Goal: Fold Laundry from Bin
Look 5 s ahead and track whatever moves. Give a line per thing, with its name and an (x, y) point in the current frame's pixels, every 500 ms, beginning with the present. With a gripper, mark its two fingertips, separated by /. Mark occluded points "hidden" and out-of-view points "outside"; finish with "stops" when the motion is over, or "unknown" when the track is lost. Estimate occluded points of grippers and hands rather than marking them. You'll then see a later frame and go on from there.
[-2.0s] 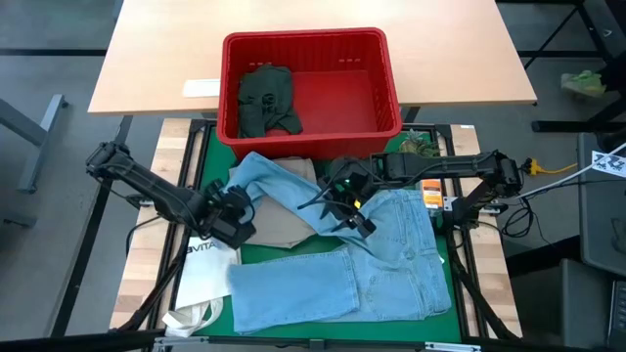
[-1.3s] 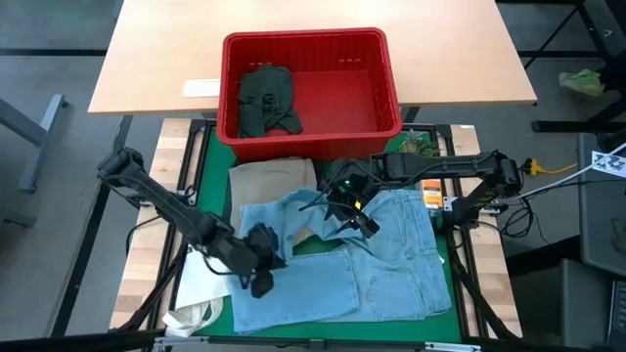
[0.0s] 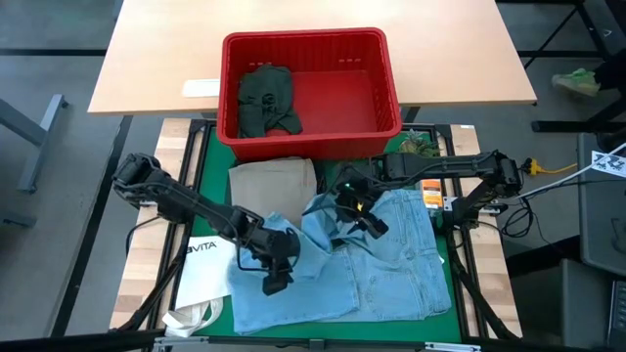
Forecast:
light blue jeans: (346, 263) (346, 263) (346, 263) (346, 263) (346, 263) (346, 263) (346, 263) (341, 258) (335, 249) (331, 242) (328, 240)
left gripper: (278, 242)/(296, 246) (264, 223)/(284, 227) (252, 207)/(275, 211) (253, 208)/(273, 212) (253, 208)/(272, 213) (257, 210)/(268, 214) (259, 211)/(262, 213) (235, 192)/(237, 194) (204, 149)/(206, 152) (190, 120)/(191, 123) (184, 117)/(185, 120)
right gripper: (336, 214)/(343, 208) (336, 229)/(345, 219) (336, 241)/(347, 227) (335, 241)/(345, 228) (333, 241)/(344, 228) (333, 241)/(343, 229) (332, 240)/(343, 229) (332, 238)/(342, 226) (336, 229)/(345, 217) (342, 220)/(348, 209) (340, 221)/(345, 213)

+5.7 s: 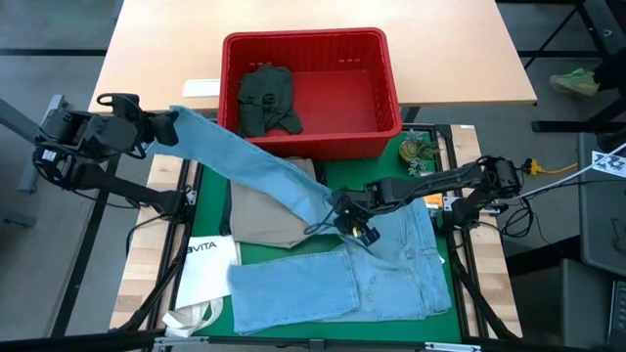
light blue jeans: (325, 237) (323, 234) (322, 233) (322, 233) (322, 233) (322, 233) (322, 233) (322, 233) (323, 235) (331, 243) (335, 245)
left gripper: (177, 113)/(178, 116) (179, 116)/(180, 119) (181, 119)/(182, 122) (182, 119)/(183, 122) (183, 119)/(184, 122) (183, 119)/(184, 122) (183, 119)/(184, 122) (183, 119)/(184, 122) (185, 123)/(180, 133) (192, 136)/(182, 149) (207, 155)/(195, 166)
right gripper: (337, 223)/(340, 219) (334, 202)/(337, 198) (333, 189)/(335, 185) (330, 186)/(335, 177) (325, 188)/(334, 173) (325, 207)/(331, 189) (326, 205)/(335, 188) (327, 195)/(338, 177) (326, 185)/(336, 167) (330, 180)/(338, 160) (330, 180)/(338, 160)

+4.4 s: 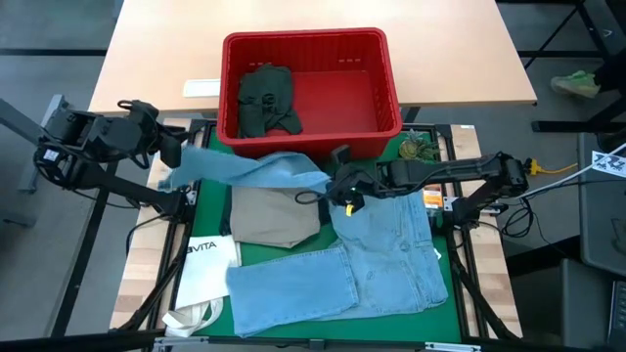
light blue jeans: (330, 242) (335, 244) (335, 245) (335, 245) (335, 245) (335, 248) (334, 250) (334, 256) (337, 261) (337, 255) (335, 248)
left gripper: (190, 132)/(181, 145) (200, 152)/(188, 164) (238, 167)/(223, 175) (246, 174)/(226, 178) (246, 174)/(233, 176) (247, 178)/(238, 180) (248, 182)/(243, 184) (241, 201)/(238, 202) (237, 229)/(234, 230) (234, 204)/(231, 204) (237, 181)/(234, 181)
right gripper: (330, 180)/(338, 160) (330, 180)/(338, 160) (330, 180)/(338, 160) (330, 180)/(338, 160) (330, 180)/(338, 160) (335, 189)/(341, 165) (339, 198)/(344, 169) (344, 208)/(347, 178) (341, 209)/(343, 181) (331, 187)/(334, 174) (323, 165)/(325, 161)

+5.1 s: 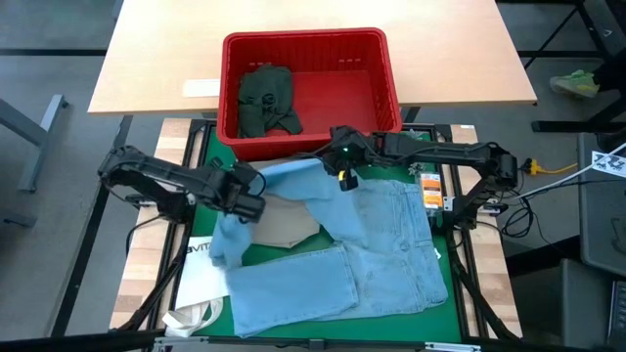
left gripper: (238, 177)/(235, 177) (239, 173)/(236, 173) (239, 173)/(236, 173) (239, 173)/(236, 173) (239, 173)/(236, 173) (239, 173)/(236, 173) (240, 173)/(237, 173) (242, 175)/(239, 175) (247, 182)/(245, 182) (246, 194)/(243, 194) (246, 196)/(243, 196)
right gripper: (322, 160)/(324, 157) (321, 161)/(324, 155) (324, 167)/(332, 151) (318, 192)/(328, 175) (305, 212)/(316, 196) (302, 211)/(313, 196) (303, 207)/(307, 203) (305, 207)/(308, 203) (308, 224)/(311, 220) (312, 232)/(316, 226) (309, 226)/(317, 215)

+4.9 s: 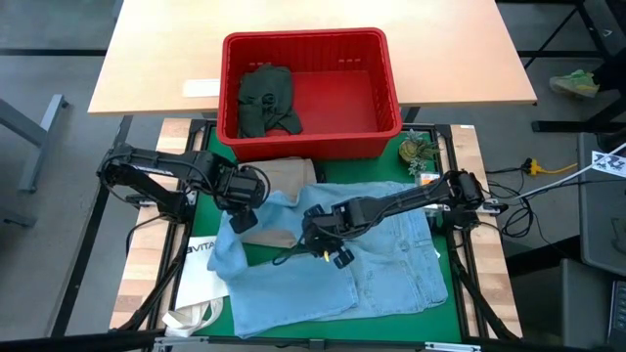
left gripper: (246, 196)/(243, 196) (246, 196)/(243, 196) (246, 196)/(243, 196) (245, 189)/(242, 189) (236, 183)/(233, 183) (231, 176)/(228, 176) (236, 170)/(225, 174) (248, 177)/(231, 180) (255, 204)/(237, 199) (256, 207)/(239, 200) (253, 203)/(246, 200)
right gripper: (307, 229)/(315, 218) (317, 217)/(326, 200) (351, 206)/(364, 190) (379, 203)/(388, 189) (383, 202)/(387, 196) stops

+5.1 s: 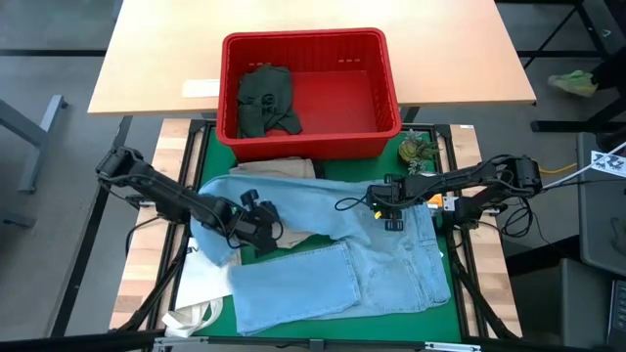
left gripper: (252, 202)/(248, 200) (250, 204)/(246, 203) (249, 211)/(241, 208) (250, 224)/(233, 216) (229, 243)/(209, 236) (220, 249)/(200, 247) (219, 246)/(200, 245) (219, 242)/(200, 242) (218, 240)/(204, 239) (217, 236)/(210, 235) (217, 233)/(213, 232)

